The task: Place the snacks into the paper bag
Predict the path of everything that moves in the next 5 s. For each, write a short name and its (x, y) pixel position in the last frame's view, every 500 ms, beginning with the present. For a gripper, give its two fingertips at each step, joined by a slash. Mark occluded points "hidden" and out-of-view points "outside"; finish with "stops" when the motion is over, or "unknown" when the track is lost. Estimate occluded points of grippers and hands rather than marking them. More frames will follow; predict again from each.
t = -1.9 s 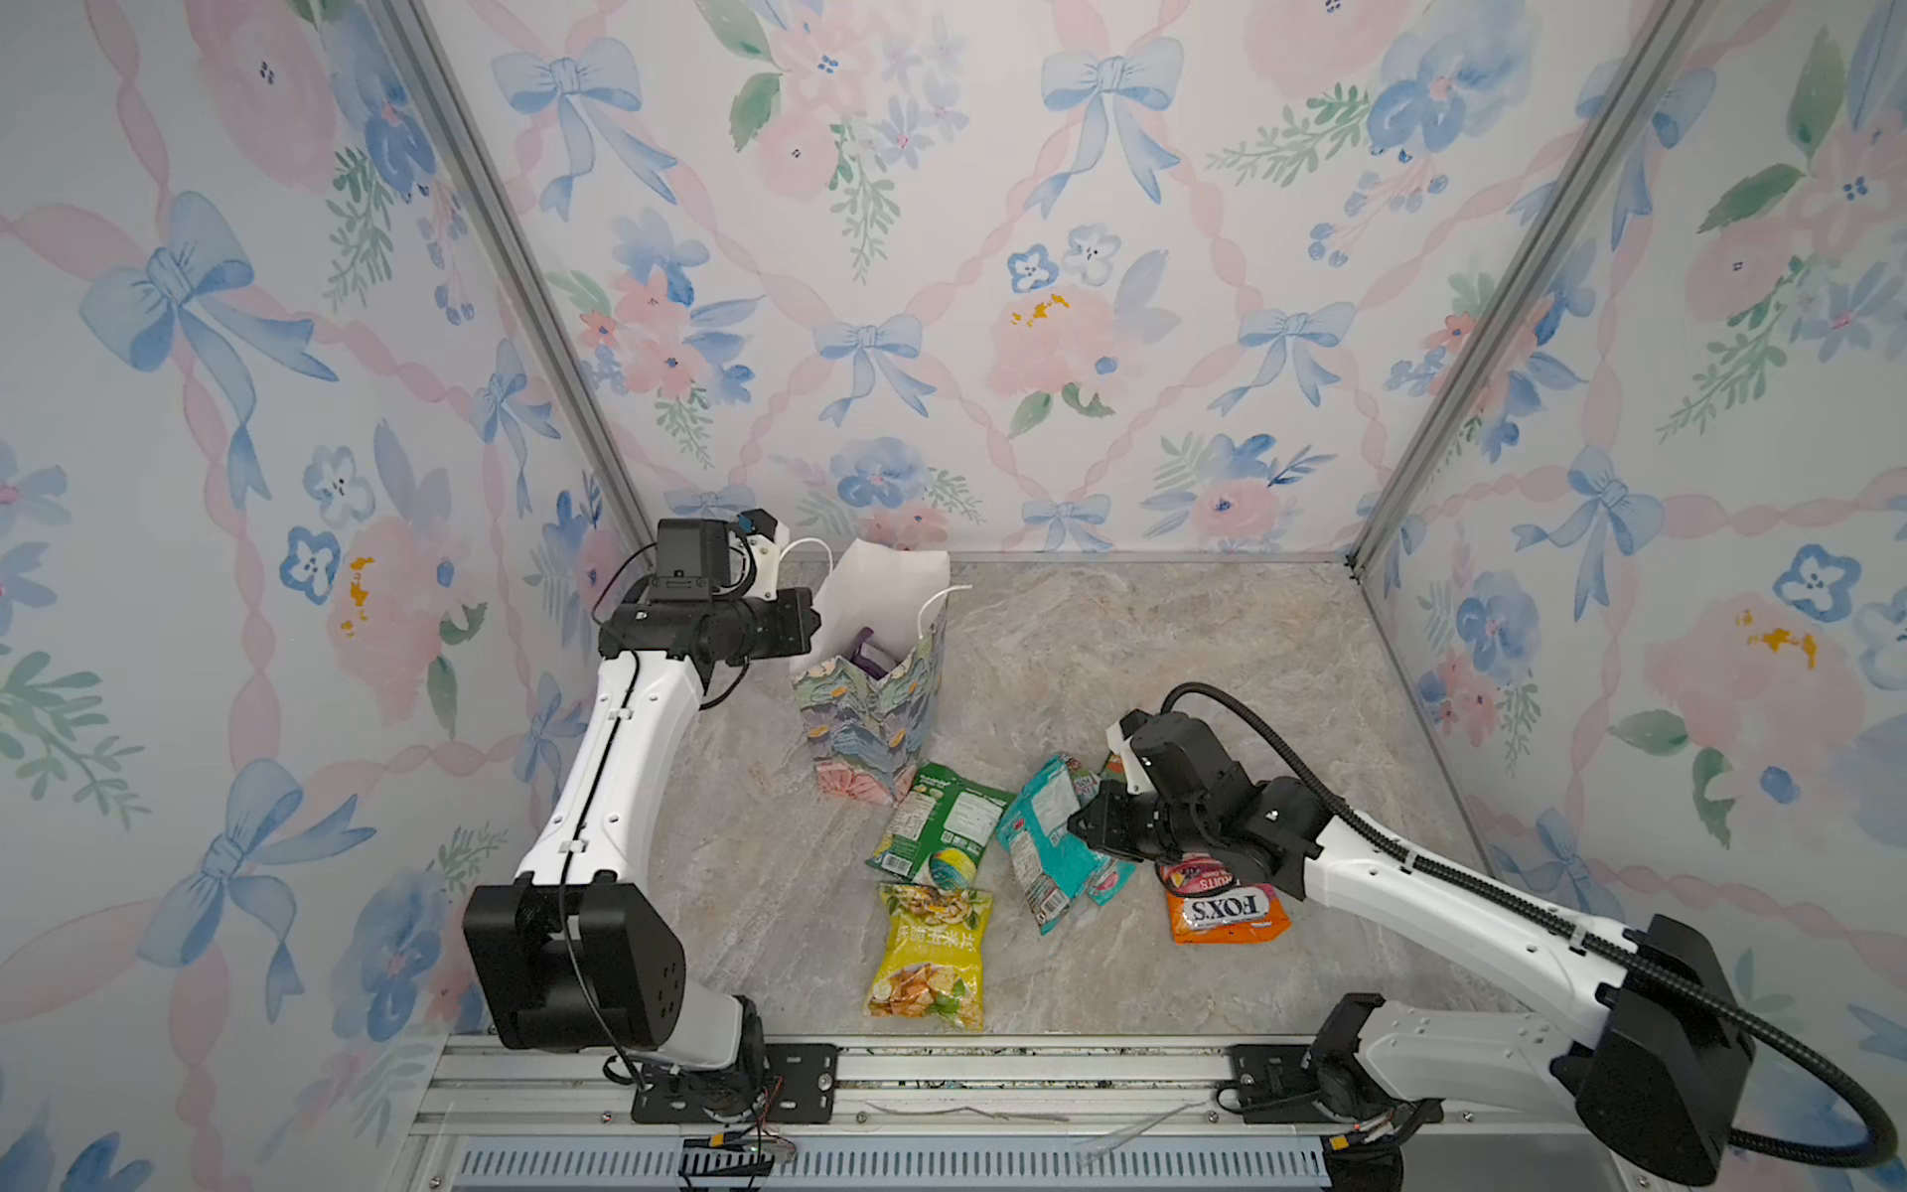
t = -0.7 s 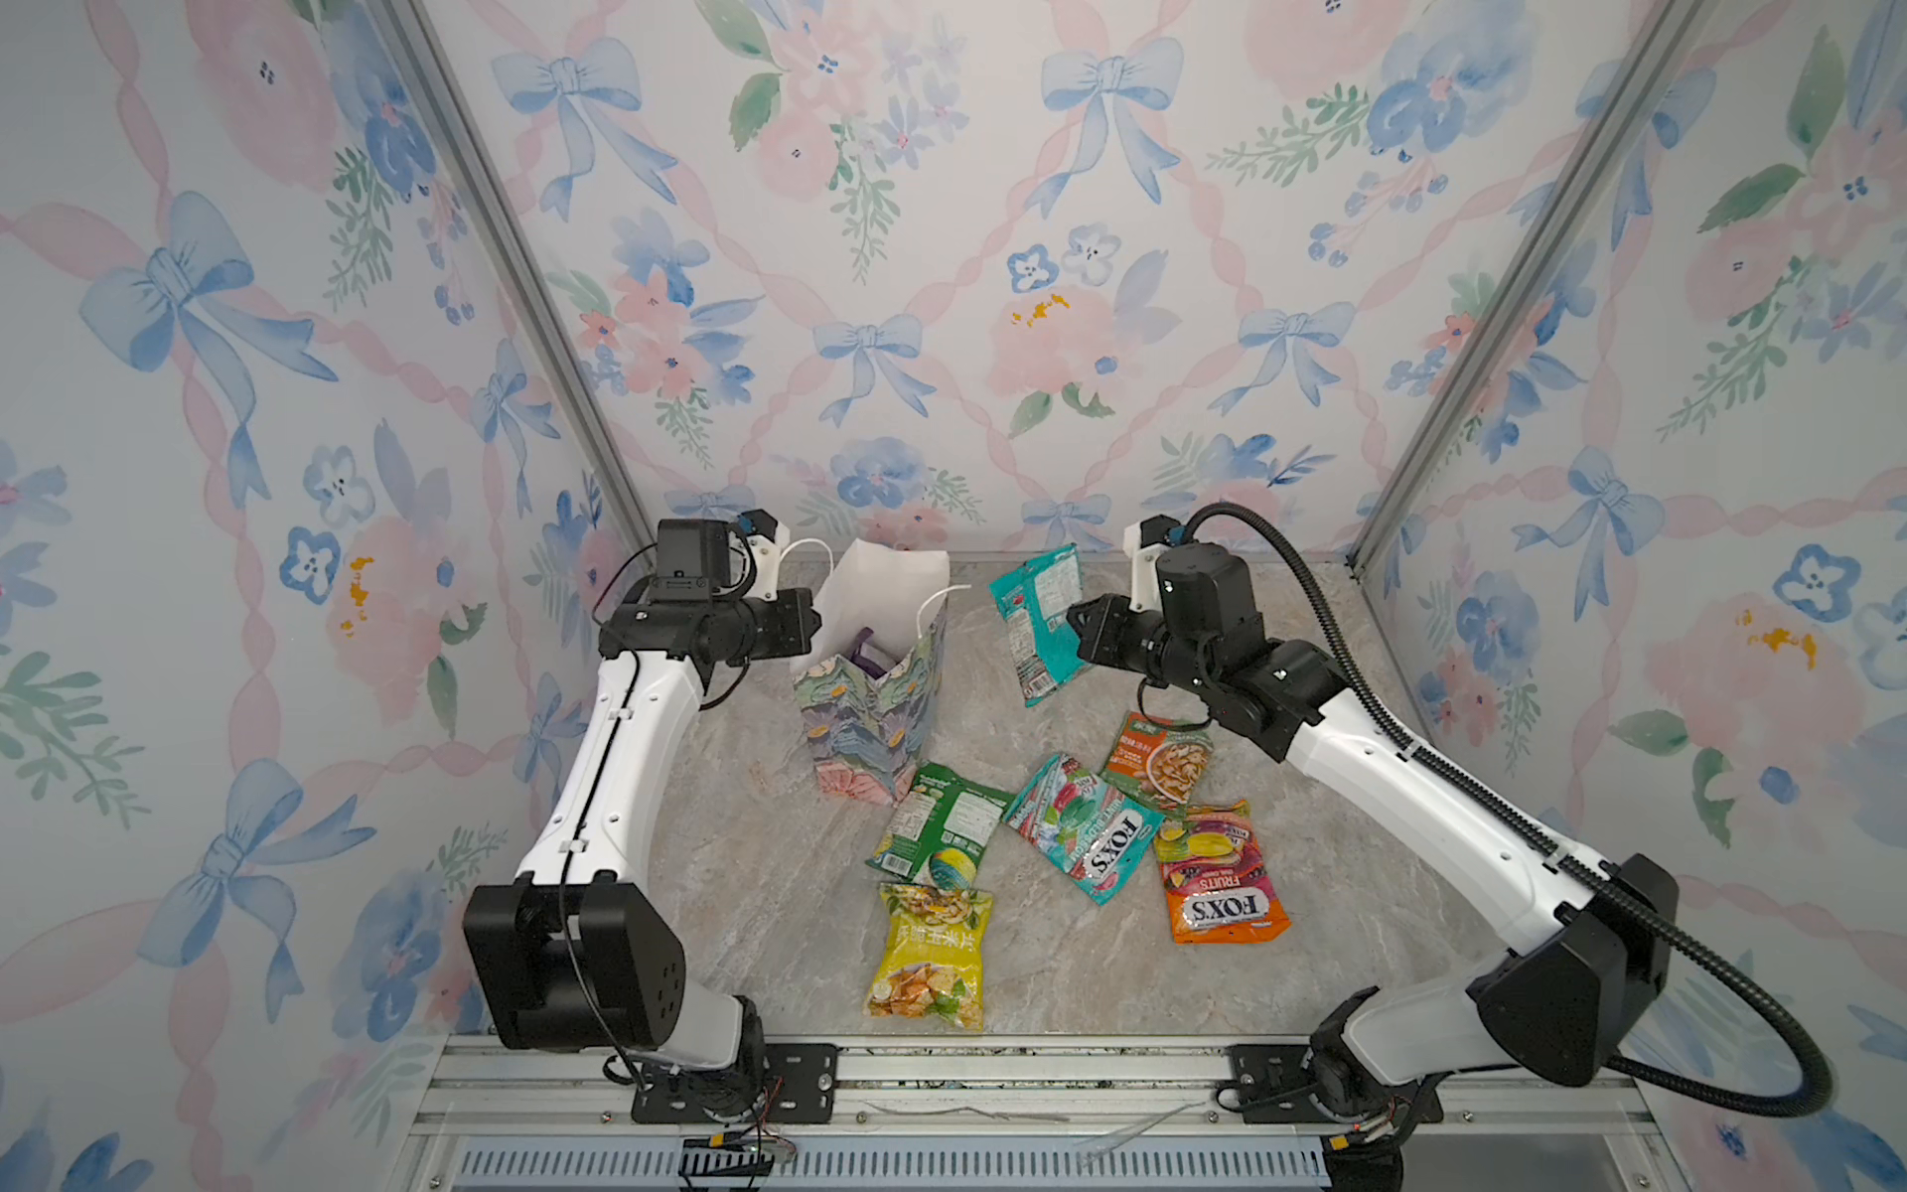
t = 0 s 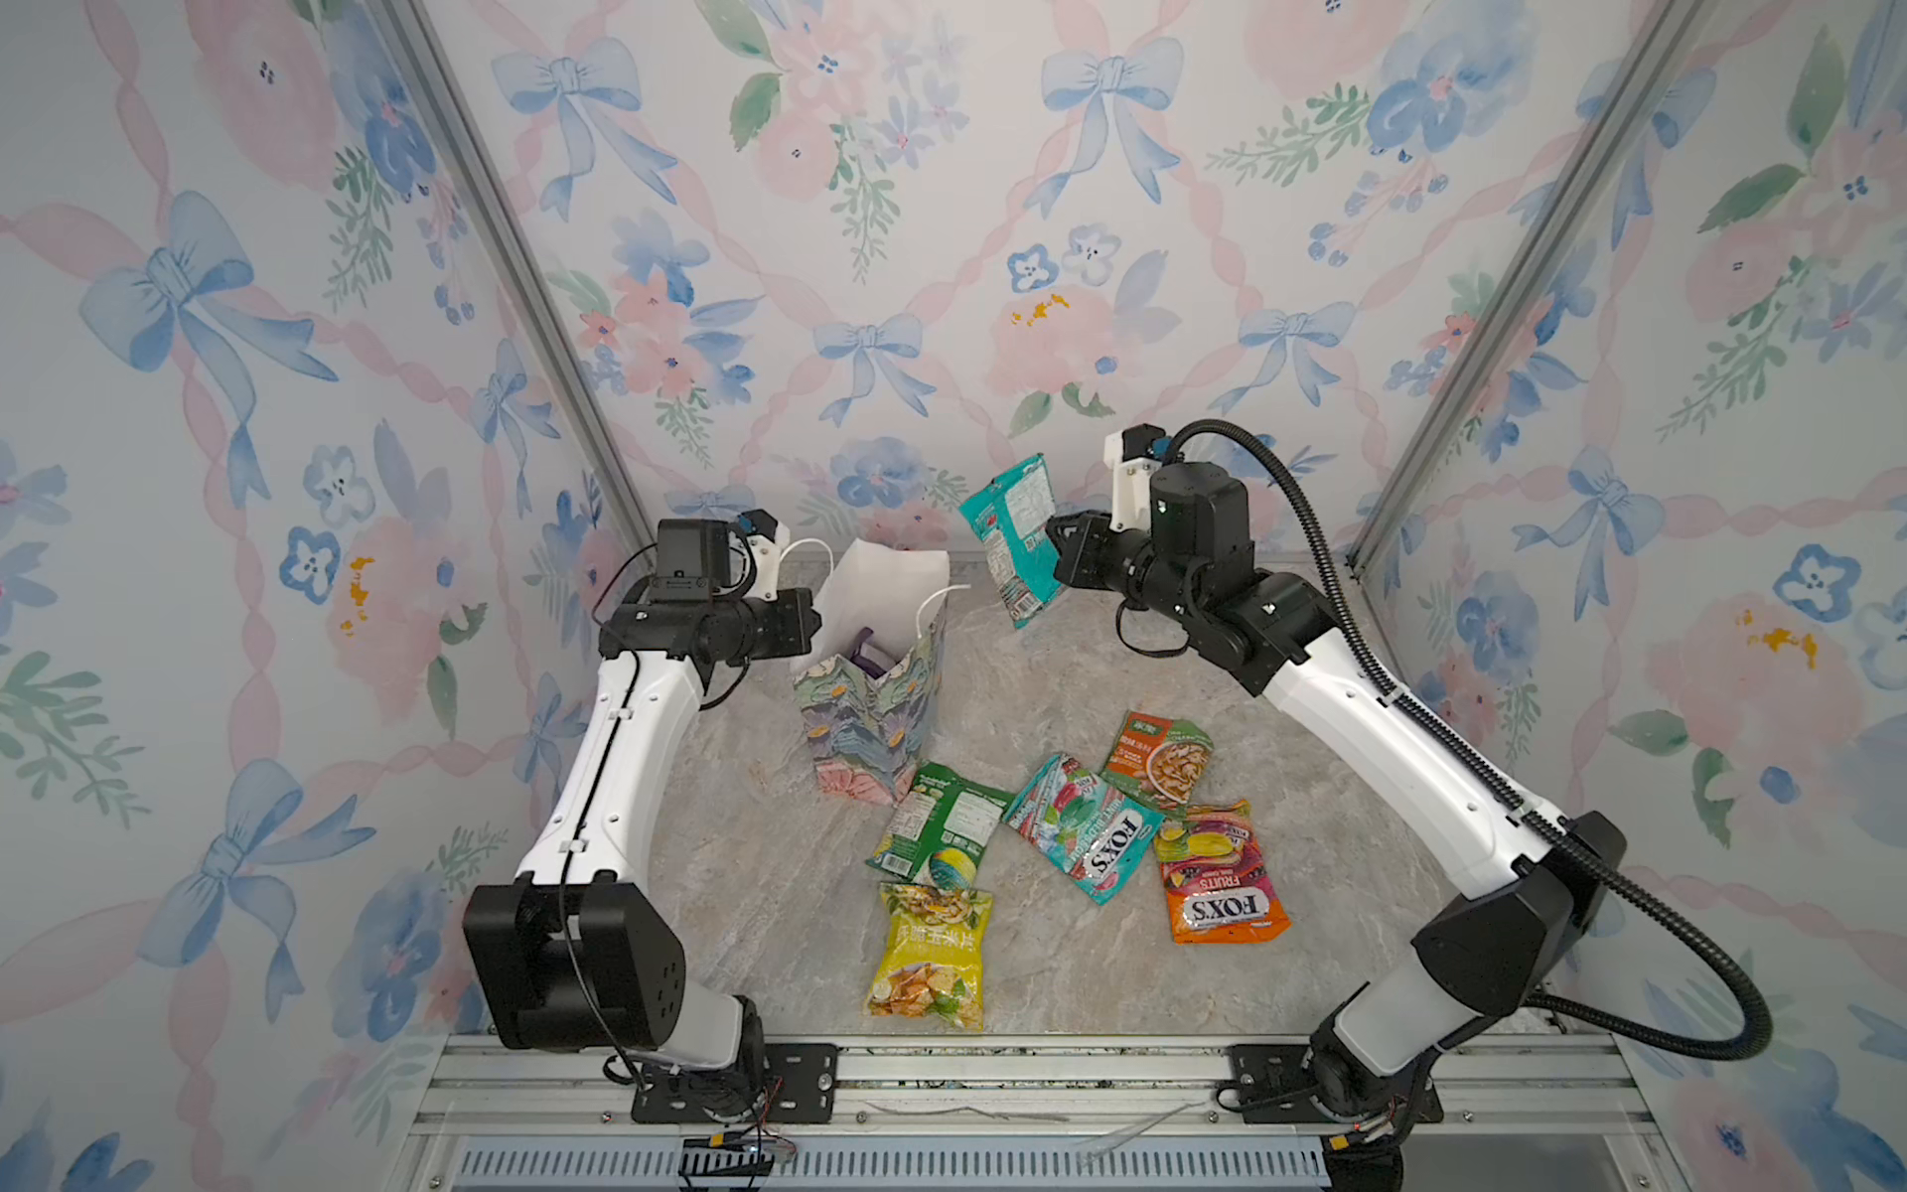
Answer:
teal snack pouch with white label: (1013, 539) (944, 477) (887, 508) (893, 526) (885, 551) (870, 569) (882, 578) (887, 582) (893, 586) (877, 580) (880, 659)
robot's right gripper: (1051, 524)/(1054, 524) (985, 464)/(987, 464) (905, 482)/(907, 482) (928, 523)/(930, 523) (915, 541)/(917, 541) (902, 561)/(904, 562) (907, 572)/(909, 573) (917, 576)/(919, 577) (912, 583)/(914, 584) (888, 576)/(890, 577) (868, 575)/(884, 583)

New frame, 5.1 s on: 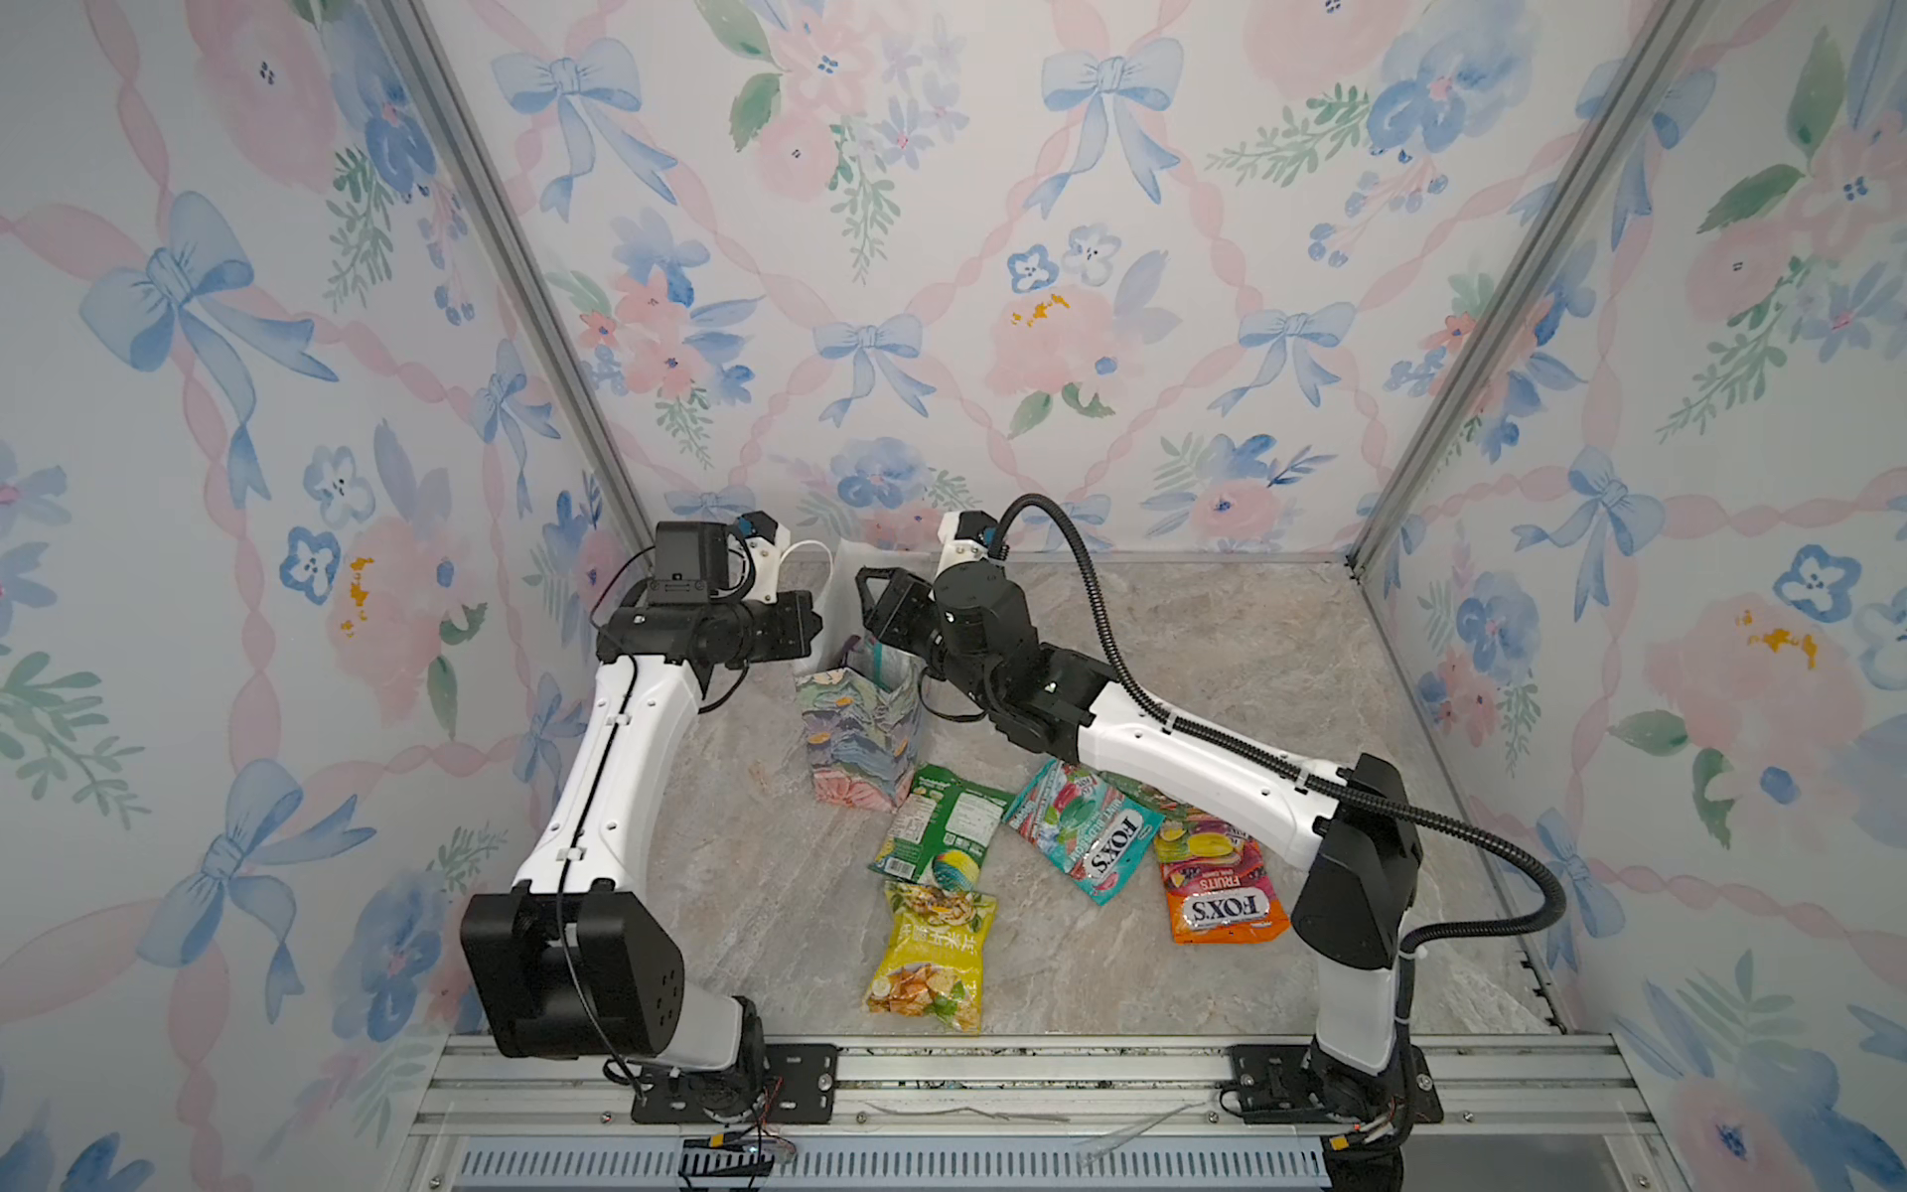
teal Fox's candy bag: (1085, 825) (1085, 825) (1085, 825) (1085, 825) (1085, 825) (1079, 825) (1058, 820) (1060, 822) (1061, 822) (1054, 818) (1062, 783)
robot's right gripper: (862, 571)/(891, 585) (875, 529)/(939, 545) (1000, 611)/(1071, 612) (1091, 788)/(1155, 800) (1105, 833)/(1158, 859) (1077, 834)/(1120, 857) (1043, 862)/(1087, 872) (1099, 831)/(1146, 839) (1076, 811)/(1117, 818) (1065, 804)/(1088, 811) (1072, 794)/(1079, 796)

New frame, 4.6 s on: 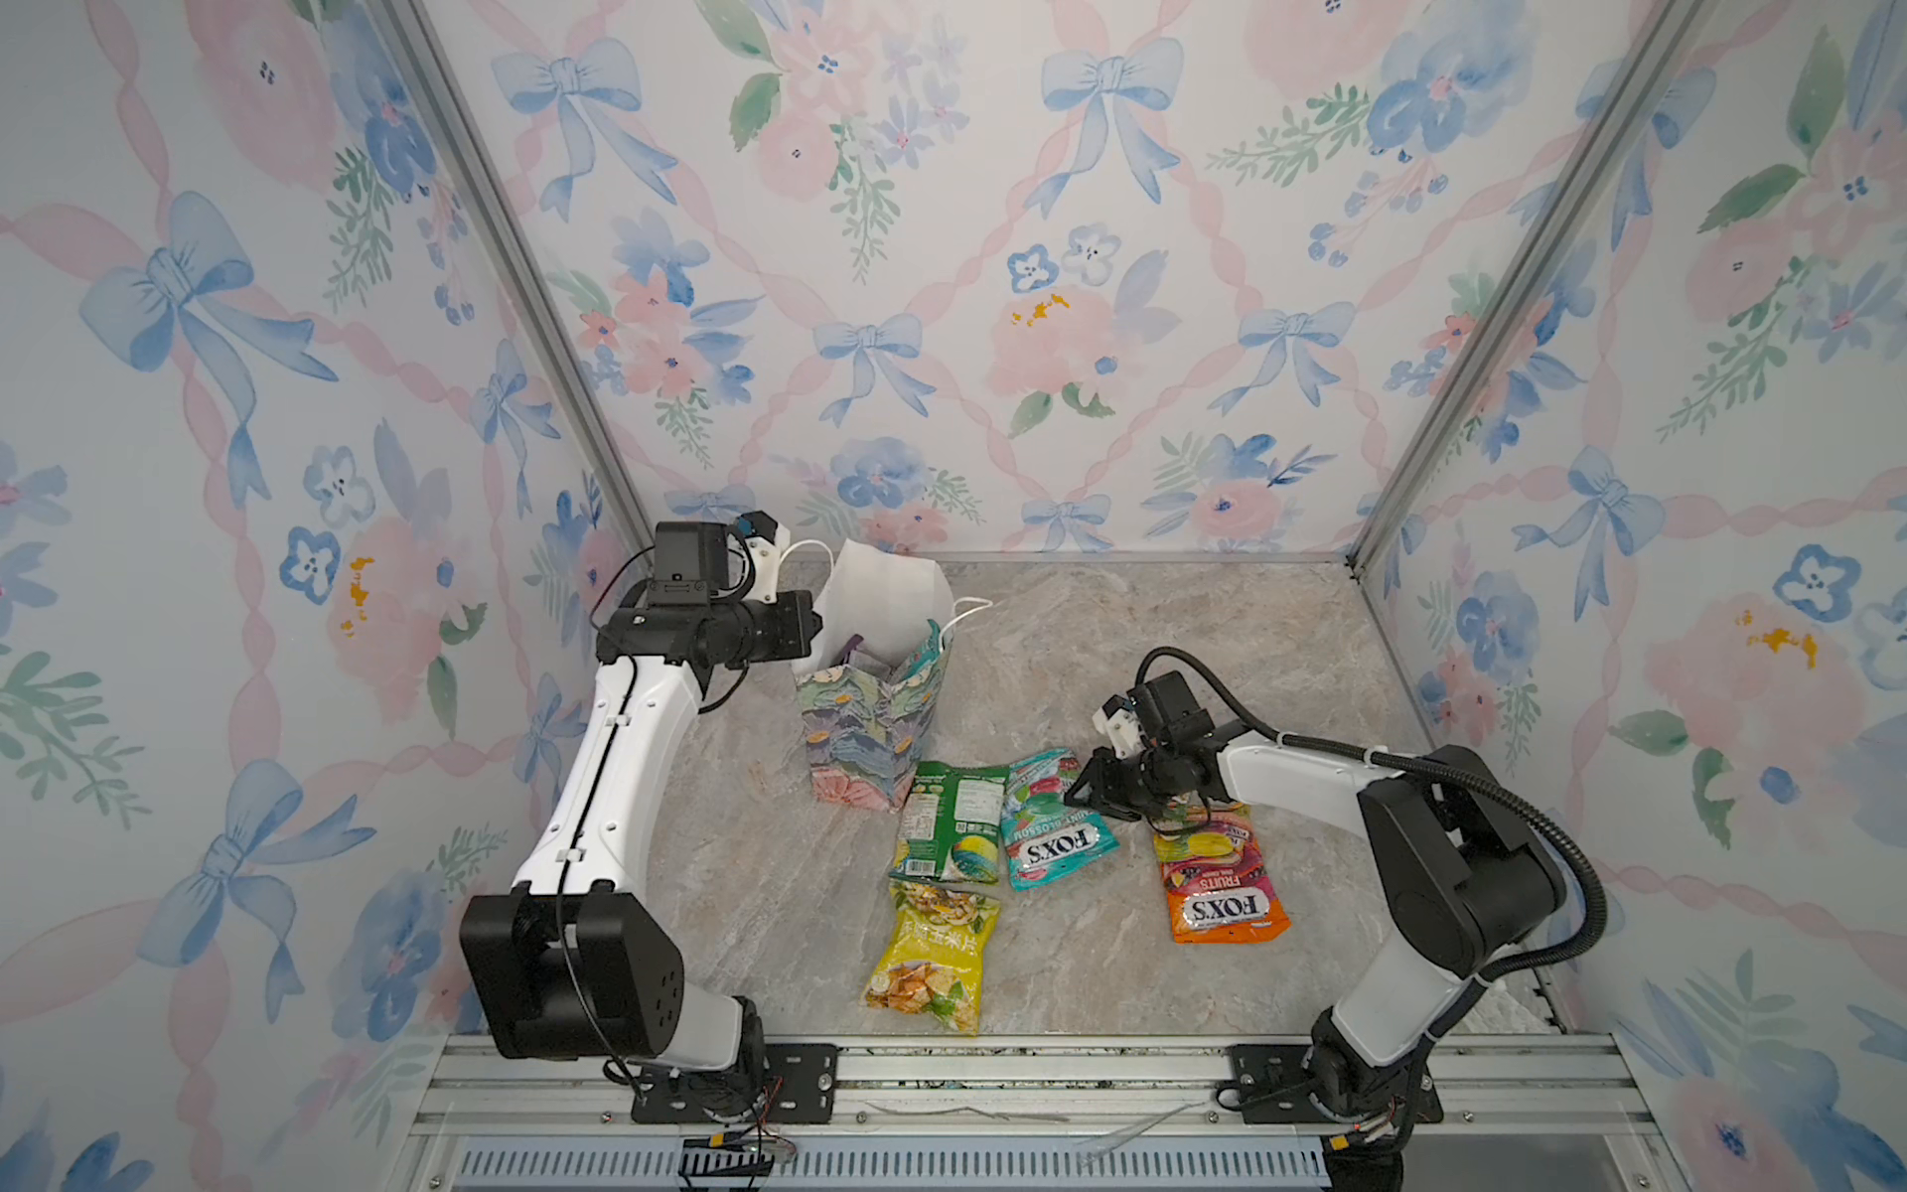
teal Fox's candy bag: (1052, 817) (1066, 771) (1080, 725) (1085, 644) (1052, 554) (1019, 504) (940, 497) (893, 538) (902, 577) (887, 584) (875, 588)
robot's right gripper: (1067, 801)/(1080, 806) (1077, 786)/(1084, 789) (1097, 718)/(1104, 721) (1108, 631)/(1115, 634) (1076, 536)/(1083, 538) (1035, 501)/(1043, 503) (960, 474)/(968, 474) (903, 526)/(911, 526) (919, 559)/(927, 559) (907, 567)/(915, 569) (892, 577)/(899, 578)

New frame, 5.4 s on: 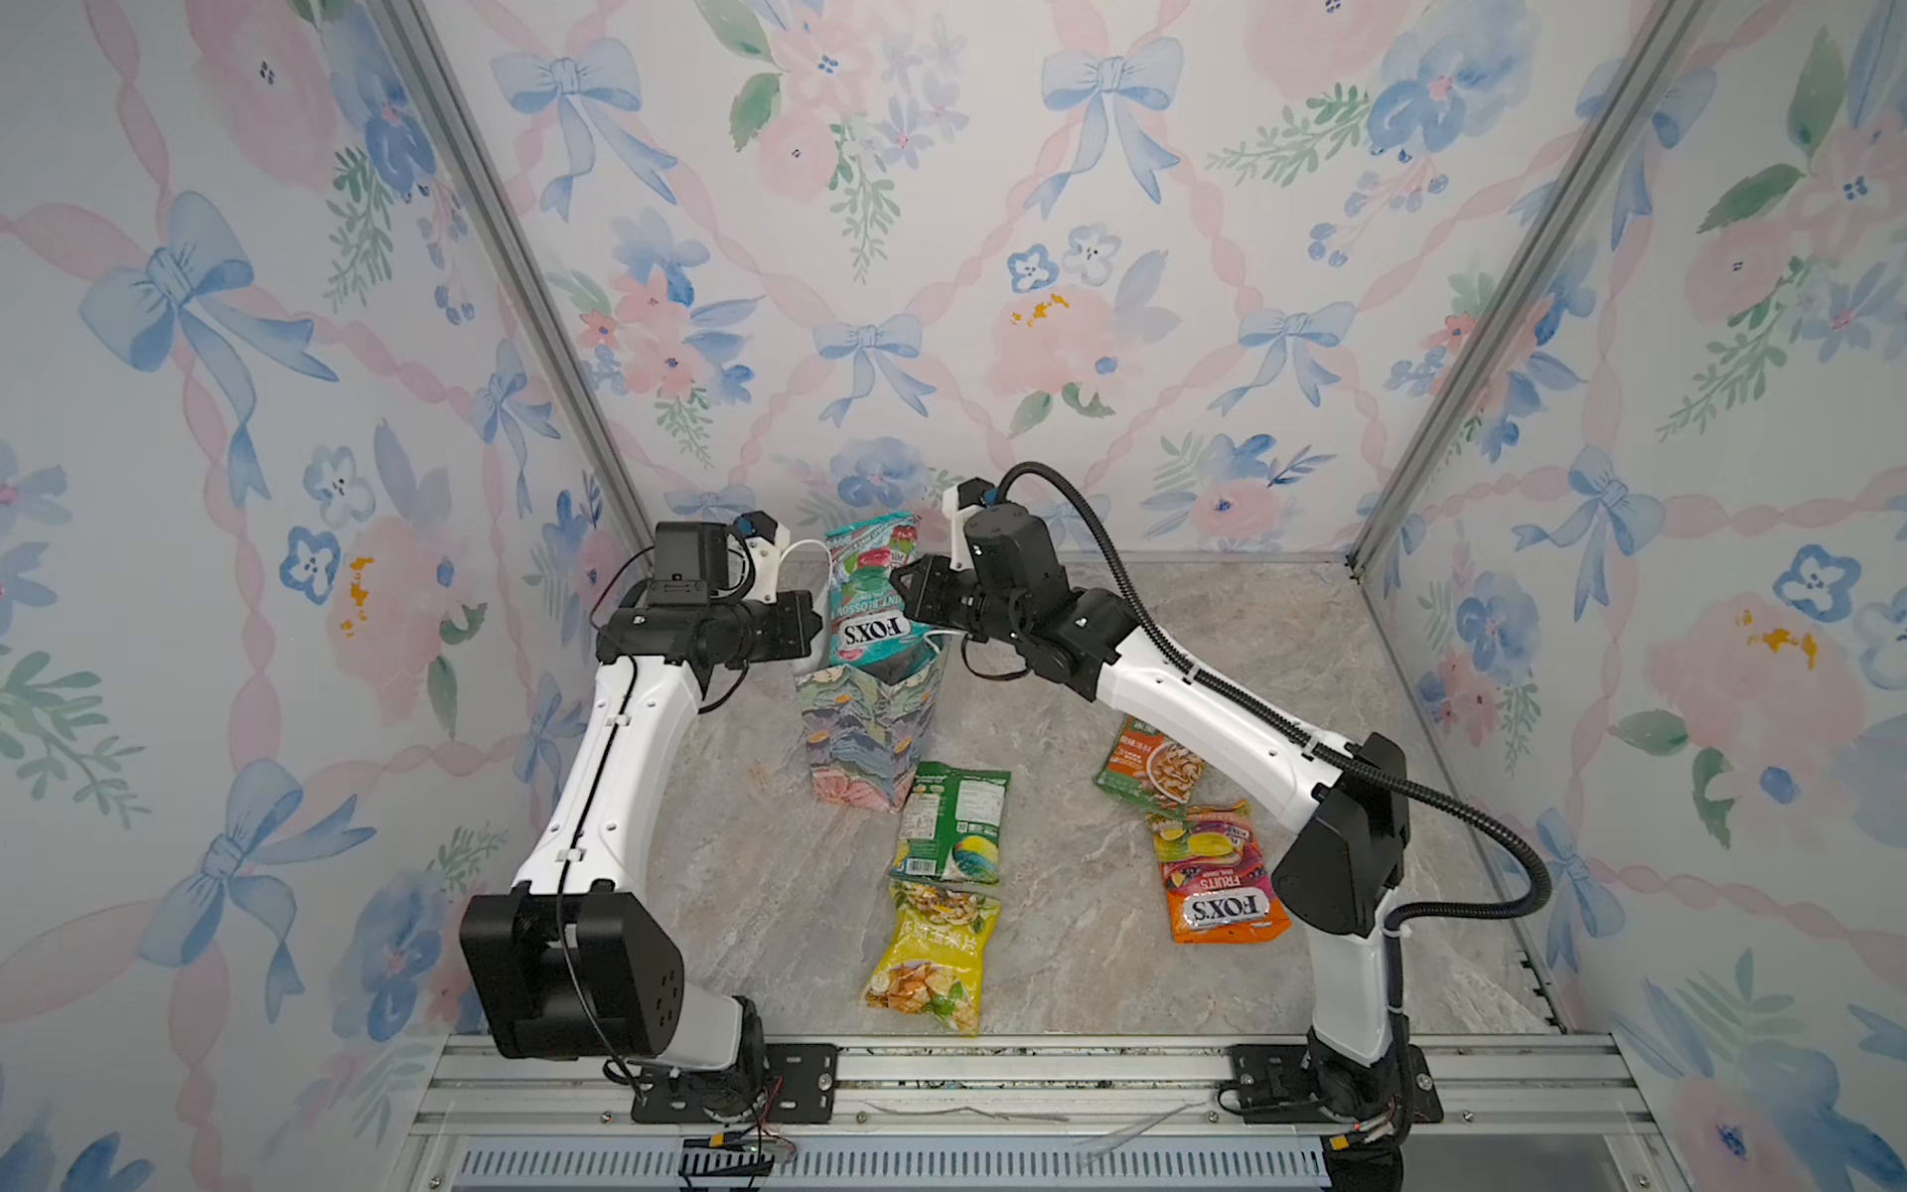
teal Fox's candy bag: (873, 590) (886, 603) (893, 608) (886, 662) (882, 688) stops
orange Fox's candy bag: (1216, 873) (1216, 873) (1216, 873) (1216, 873) (1216, 873) (1216, 873) (1216, 873) (1216, 873) (1195, 871) (1157, 868) (1147, 867)
robot's right gripper: (891, 577)/(898, 579) (904, 596)/(910, 597) (910, 599)/(917, 601) (904, 599)/(919, 603) (885, 580)/(945, 592) (1006, 597)/(1074, 605) (1129, 725)/(1196, 750) (1203, 810)/(1270, 849) (1177, 835)/(1245, 873) (1136, 831)/(1199, 862) (1158, 843)/(1202, 869)

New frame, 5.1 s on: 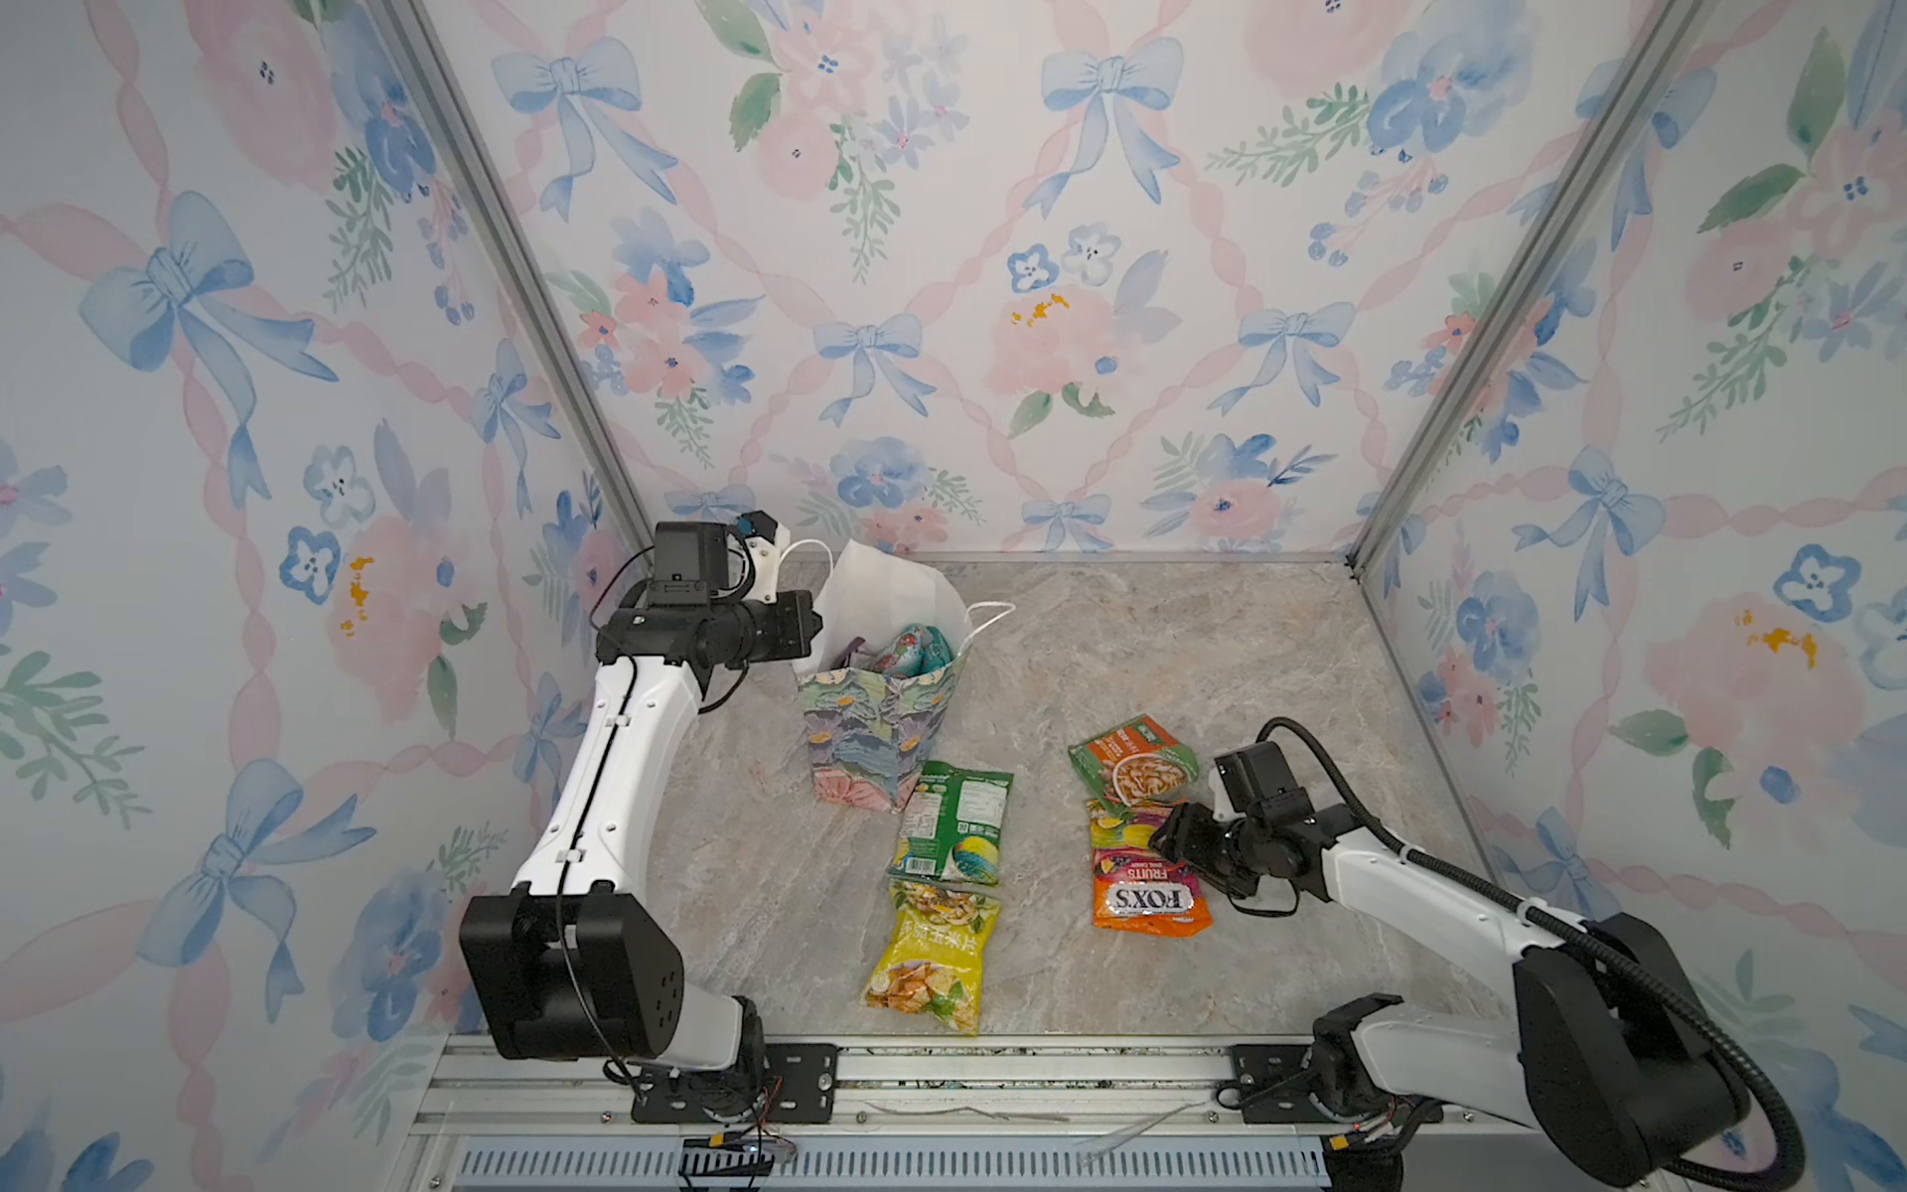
orange Fox's candy bag: (1147, 867) (1100, 849) (1091, 843) (1083, 782) (1073, 689) (1065, 587) (1043, 517) (977, 480) (922, 539) (895, 589) (900, 601)
robot's right gripper: (1150, 844)/(1191, 868) (1121, 844)/(1130, 849) (1112, 827)/(1114, 828) (1106, 782)/(1108, 783) (1095, 675)/(1097, 675) (1104, 554)/(1105, 554) (1074, 497)/(1076, 498) (1001, 466)/(1003, 466) (928, 518)/(930, 518) (910, 579)/(912, 579) (916, 589)/(918, 589)

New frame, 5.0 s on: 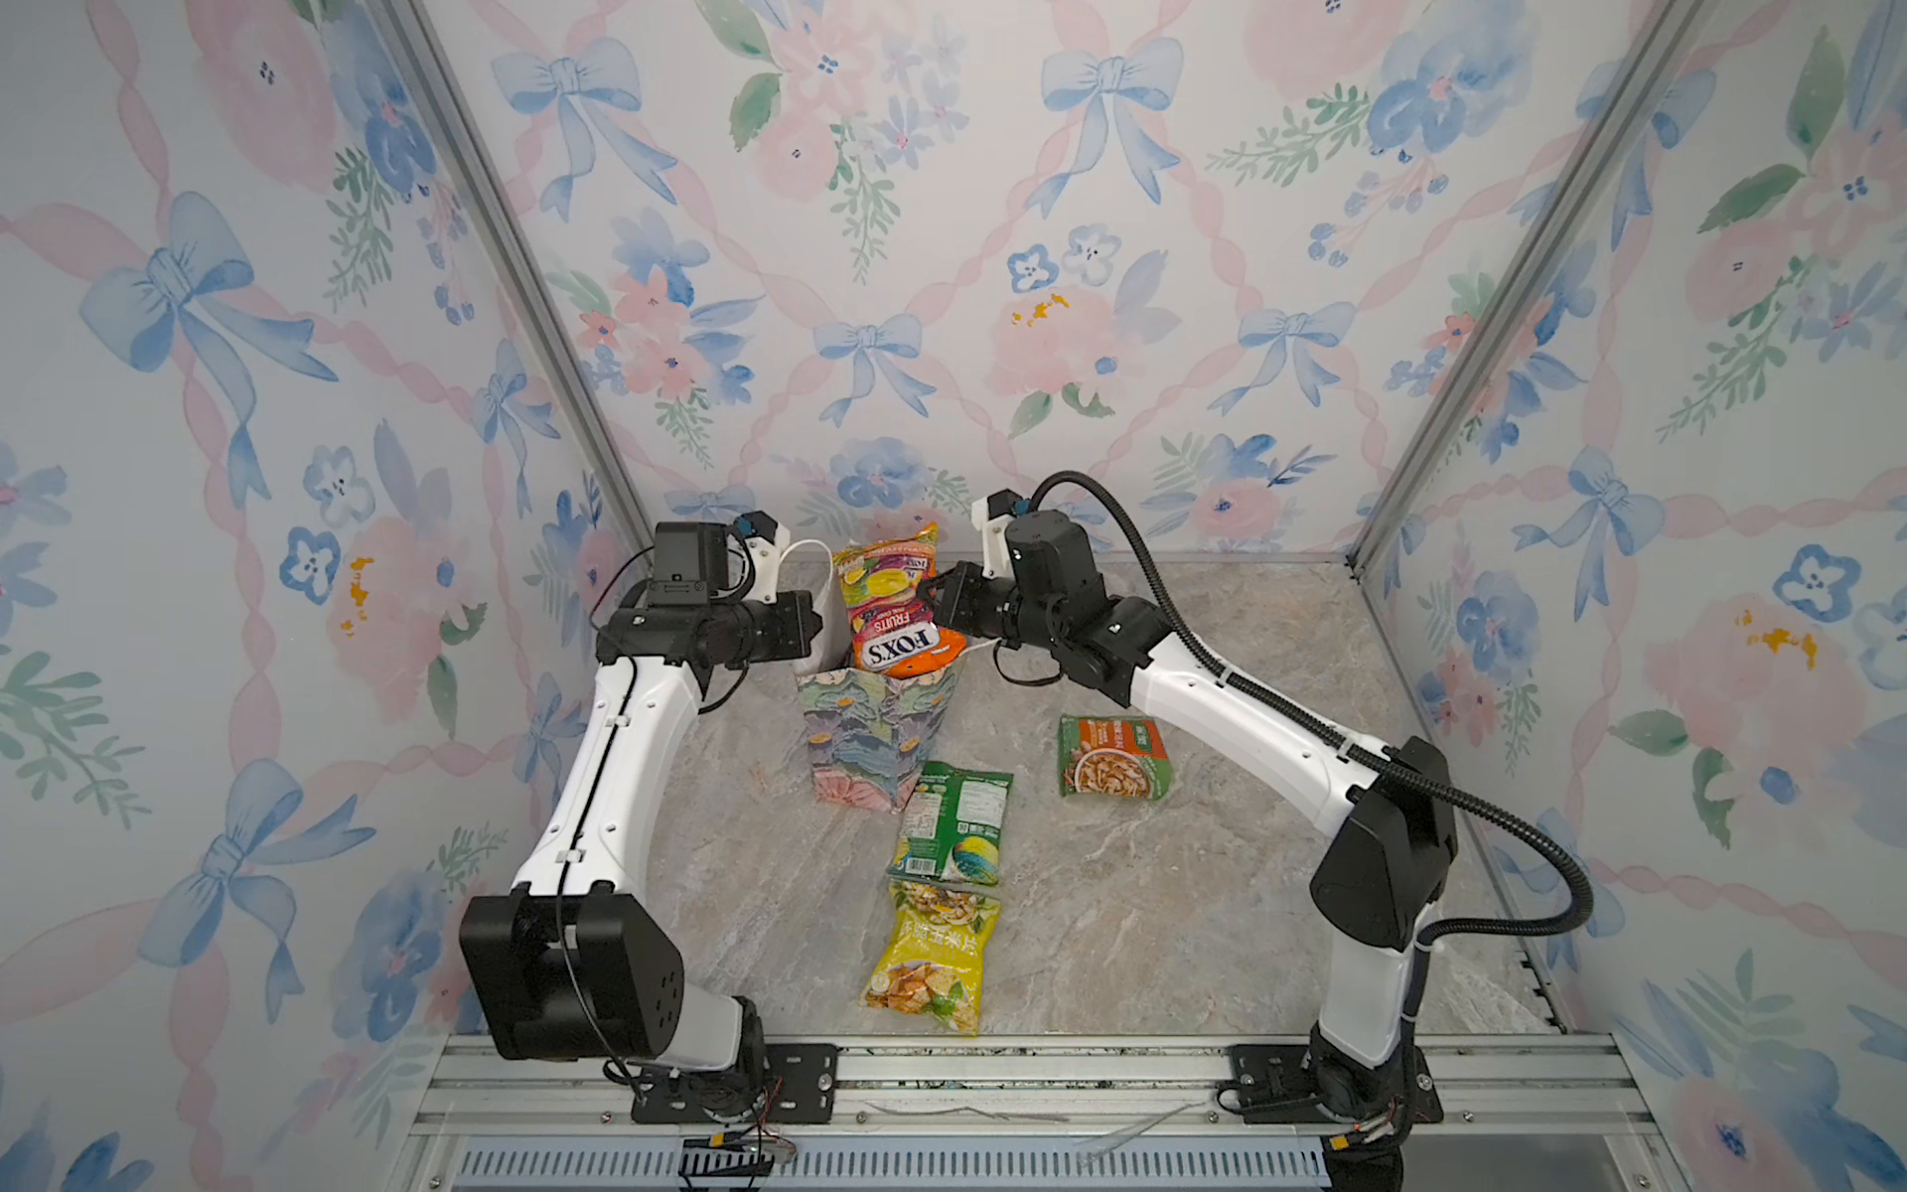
orange Fox's candy bag: (900, 602) (903, 617) (893, 640) (882, 663) stops
green snack bag: (950, 822) (950, 822) (950, 822) (950, 822) (950, 822) (950, 822) (950, 822) (949, 822) (961, 814) (988, 795) (1031, 738)
robot's right gripper: (917, 589)/(919, 589) (917, 604)/(919, 605) (895, 577)/(955, 588) (1051, 553)/(1117, 564) (1062, 736)/(1123, 754) (1006, 770)/(1054, 789) (987, 789)/(1030, 809) (975, 797)/(1007, 817) (976, 799)/(987, 808) (1002, 771)/(1007, 774) (1038, 699)/(1043, 702)

